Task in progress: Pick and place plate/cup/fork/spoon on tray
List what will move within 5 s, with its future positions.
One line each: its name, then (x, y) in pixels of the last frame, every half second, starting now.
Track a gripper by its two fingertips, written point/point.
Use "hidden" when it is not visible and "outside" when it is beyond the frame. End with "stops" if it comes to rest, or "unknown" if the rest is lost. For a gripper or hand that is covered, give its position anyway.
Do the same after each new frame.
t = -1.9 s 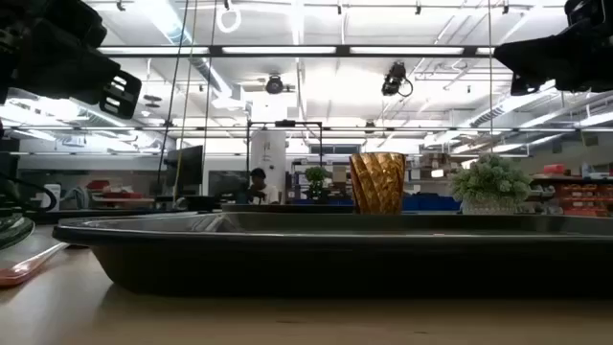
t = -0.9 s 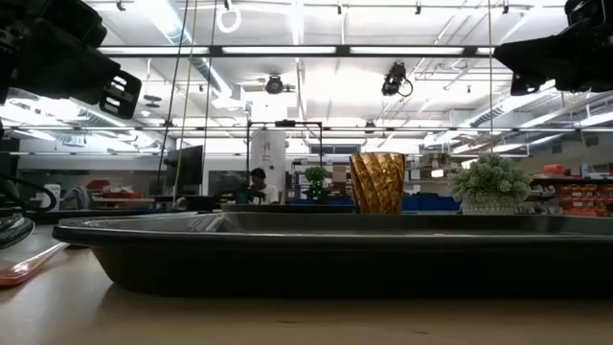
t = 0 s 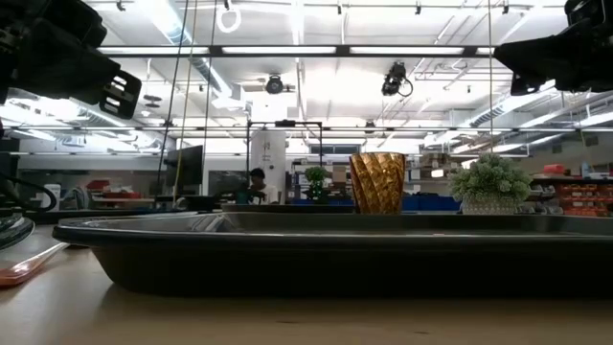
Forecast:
robot's left gripper: (116, 70)/(112, 67) (120, 63)/(116, 61) (144, 8)/(141, 5) (180, 25)/(178, 22) (213, 89)/(214, 88) (264, 95)/(265, 94) (343, 132)/(344, 131) (359, 116)/(360, 115) (362, 134)/(370, 124) (360, 151)/(369, 144) (355, 162)/(364, 156)

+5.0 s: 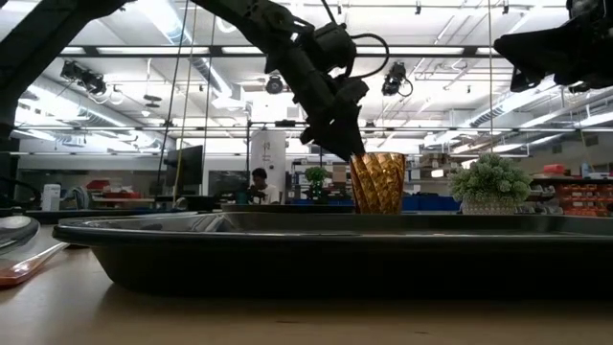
amber textured cup: (378, 188) (378, 187) (376, 183) (385, 173) (393, 163) (396, 177) (419, 180) (419, 180) (451, 181) (477, 181) (498, 182)
dark metal baking tray: (358, 252) (358, 252) (355, 254) (352, 256) (349, 258) stops
robot's left gripper: (355, 162)/(364, 156) (356, 166)/(363, 162) (362, 173)/(364, 172) (373, 164)/(374, 164) (392, 124)/(393, 123) (394, 160)/(395, 159) (414, 138)/(421, 132) (353, 142)/(354, 138) (384, 173)/(384, 168) (426, 183)/(429, 178) (469, 203)/(478, 202)
robot's right gripper: (514, 65)/(509, 67) (514, 65)/(509, 67) (514, 65)/(509, 67) (514, 61)/(509, 64) (514, 61)/(509, 64) (514, 57)/(509, 60) (513, 54)/(509, 57) (514, 53)/(509, 56) (514, 54)/(509, 57) (514, 52)/(509, 55) (514, 46)/(509, 50)

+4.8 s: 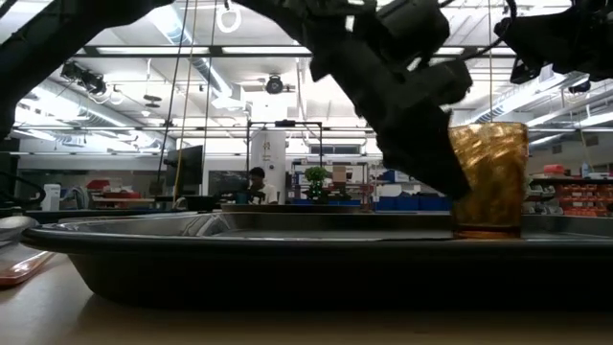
amber textured cup: (487, 181) (514, 183) (542, 184) stops
robot's left gripper: (462, 197)/(468, 193) (480, 203)/(488, 201) (514, 198)/(525, 197) (518, 188)/(530, 186) (483, 156)/(490, 153) (400, 170)/(400, 170) (322, 184)/(323, 184) (263, 195)/(269, 193) (255, 205)/(264, 203) (257, 216)/(264, 214) (261, 218)/(262, 218)

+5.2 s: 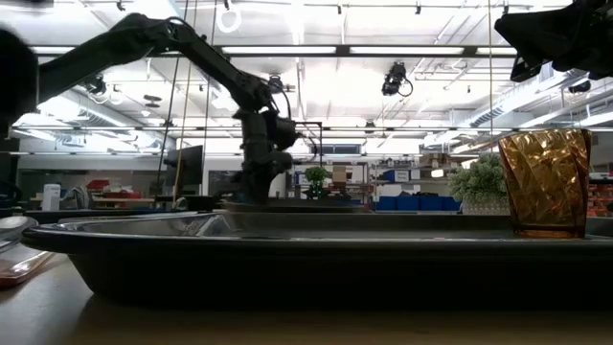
amber textured cup: (546, 184) (546, 184) (546, 184) (546, 184) (546, 184) (546, 184) (546, 184) (546, 184) (546, 184) (546, 184) (530, 184)
dark round plate: (292, 210) (326, 199) (383, 191) (444, 192) (496, 205) (485, 213) (484, 218) (518, 218) (550, 218) (563, 218) (523, 214)
dark metal baking tray: (348, 259) (348, 259) (348, 259) (348, 259) (348, 259) (348, 259) (348, 259) (348, 259) (348, 259) (348, 259) (365, 246)
robot's left gripper: (262, 209)/(263, 209) (278, 192)/(279, 191) (333, 185)/(333, 185) (388, 169)/(388, 168) (403, 188)/(409, 183) (332, 190)/(333, 184) (326, 206)/(317, 201) (370, 206)/(359, 202) (392, 224)/(383, 222) (345, 227)/(340, 230) (337, 224)/(336, 227)

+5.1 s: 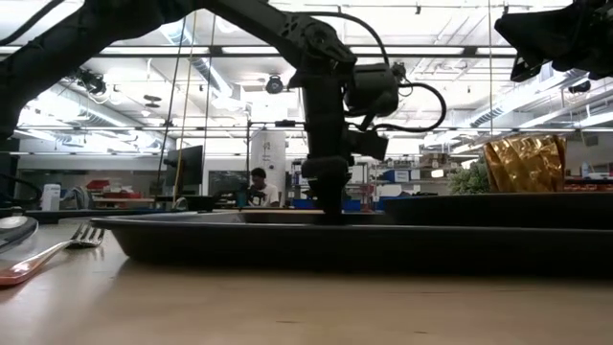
fork with orange handle: (47, 255) (47, 255) (47, 255) (47, 255) (47, 255) (47, 255) (47, 255) (45, 255) (41, 254) (48, 248) (72, 184)
robot's left gripper: (339, 222)/(338, 226) (333, 188)/(333, 190) (309, 176)/(309, 175) (254, 150)/(261, 152) (158, 89)/(158, 89) (72, 165)/(74, 165) (37, 221)/(53, 220) (45, 251)/(83, 248) (47, 260)/(65, 259) (51, 256)/(55, 256) (96, 188)/(99, 189)

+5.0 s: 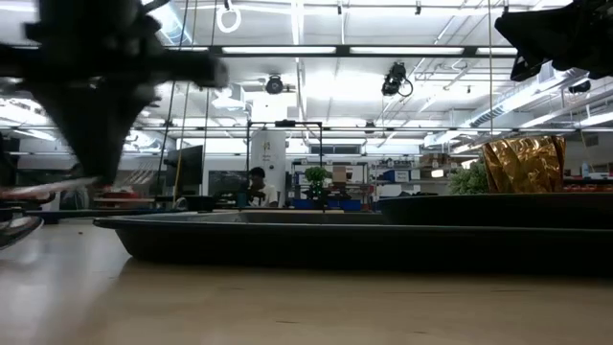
fork with orange handle: (72, 184) (169, 195) (267, 206) (326, 217) (328, 226) stops
shiny metal spoon: (13, 235) (14, 235) (15, 235) (15, 235) (15, 235) (15, 235) (15, 235) (15, 235) (15, 235) (25, 240) (32, 241)
robot's left gripper: (96, 188)/(99, 189) (232, 154)/(235, 154) (322, 181)/(325, 180) (327, 218)/(329, 217) (308, 217)/(325, 212) (224, 182)/(240, 178) outside outside outside outside outside

